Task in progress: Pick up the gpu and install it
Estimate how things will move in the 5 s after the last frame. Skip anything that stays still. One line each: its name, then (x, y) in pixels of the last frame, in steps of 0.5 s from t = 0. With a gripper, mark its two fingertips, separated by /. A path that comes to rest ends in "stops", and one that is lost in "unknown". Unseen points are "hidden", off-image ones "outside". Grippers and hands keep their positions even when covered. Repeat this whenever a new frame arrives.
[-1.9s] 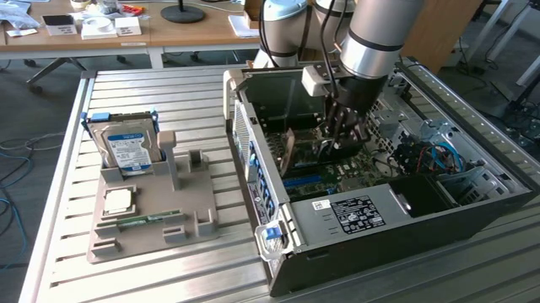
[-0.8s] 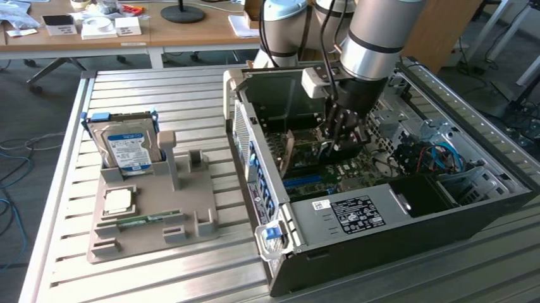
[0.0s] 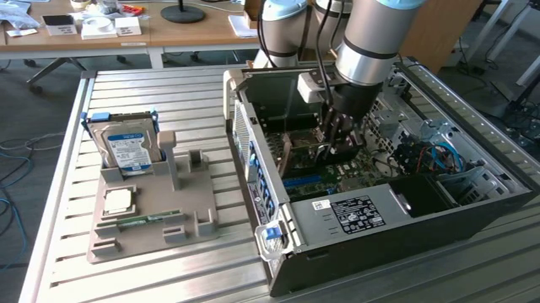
black graphics card: (318, 159) (317, 160) (315, 161) (314, 162) (312, 162) (310, 163) stops
gripper: (326, 150)/(329, 157) (324, 152)/(328, 158) (323, 152)/(326, 159) (321, 153)/(324, 159) (319, 153)/(322, 160) (317, 154)/(321, 161) (316, 155)/(320, 162) stops

